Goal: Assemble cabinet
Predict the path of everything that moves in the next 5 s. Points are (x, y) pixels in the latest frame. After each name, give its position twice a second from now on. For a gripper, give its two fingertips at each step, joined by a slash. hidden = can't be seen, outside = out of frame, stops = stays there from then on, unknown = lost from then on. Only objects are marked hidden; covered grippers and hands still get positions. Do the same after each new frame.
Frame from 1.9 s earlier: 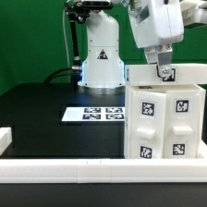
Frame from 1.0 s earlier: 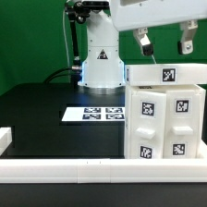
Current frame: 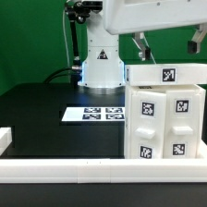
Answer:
gripper: (151, 58)/(188, 53) (158, 56)/(181, 52) (177, 63)/(174, 61) (176, 64)/(168, 62) (174, 74)/(167, 70) (167, 74)/(167, 71) (160, 73)/(173, 72) (152, 74)/(180, 73) (148, 73)/(183, 75) (149, 73)/(181, 75) (157, 74)/(171, 77)

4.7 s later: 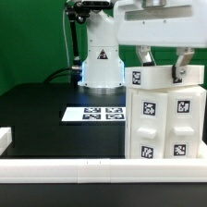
white rectangular cabinet top: (164, 77) (166, 77) (168, 77) stops
gripper: (151, 73)/(178, 76) (161, 74)/(168, 77) (158, 71)/(174, 75) (155, 62)/(186, 63) (157, 56)/(199, 54) (159, 57)/(197, 53) (173, 58)/(190, 53) (178, 60)/(174, 57) (181, 69)/(165, 65) (179, 70)/(164, 66) (178, 68)/(164, 64)

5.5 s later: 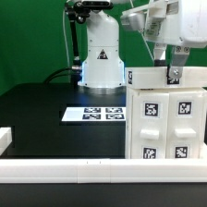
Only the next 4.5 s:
white rectangular cabinet top: (169, 77) (168, 78) (167, 78) (166, 79) (166, 80) (158, 79) (162, 79) (167, 80) (168, 80) (165, 80)
white cabinet body with two doors: (166, 127) (164, 127) (163, 126) (161, 126) (159, 126) (159, 126) (162, 126) (166, 127) (166, 128) (164, 128)
gripper: (173, 77)/(160, 71) (171, 77)/(160, 72) (158, 76)/(166, 72) (151, 77)/(173, 73) (145, 77)/(179, 74) (145, 76)/(180, 74) (155, 76)/(180, 77) (161, 75)/(175, 78) (171, 75)/(170, 78) (173, 74)/(171, 78)

